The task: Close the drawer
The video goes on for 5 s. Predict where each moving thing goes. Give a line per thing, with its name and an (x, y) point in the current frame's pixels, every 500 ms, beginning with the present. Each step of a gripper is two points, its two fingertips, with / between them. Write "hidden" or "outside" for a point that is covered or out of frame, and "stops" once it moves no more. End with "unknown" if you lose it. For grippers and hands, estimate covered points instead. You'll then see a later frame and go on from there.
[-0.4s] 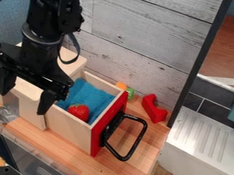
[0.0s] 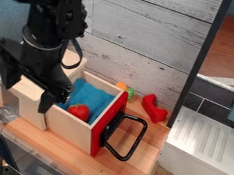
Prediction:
wooden drawer with red front: (91, 114) (91, 114) (91, 114) (91, 114) (91, 114) (91, 114) (91, 114) (84, 111) (76, 107) (68, 103) (63, 101)
red toy strawberry: (78, 113) (78, 113) (78, 113) (78, 113) (78, 113) (78, 113) (78, 113) (70, 109) (62, 104) (52, 98) hidden
blue cloth: (85, 100) (85, 100) (85, 100) (85, 100) (85, 100) (85, 100) (85, 100) (78, 96) (70, 92) (60, 86) hidden
black robot gripper: (7, 88)/(41, 112) (46, 96)/(65, 120) (85, 105)/(89, 128) (125, 113)/(112, 136) (150, 126)/(135, 153) (152, 134)/(136, 162) (154, 143)/(138, 170) (144, 141)/(127, 167) (133, 135)/(114, 164) (120, 125)/(101, 153) (113, 118)/(94, 145)

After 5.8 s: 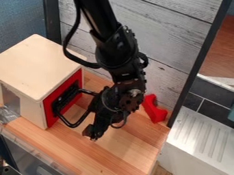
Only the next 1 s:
black robot gripper: (104, 108)/(86, 134) (100, 103)/(81, 128) (98, 100)/(79, 123)

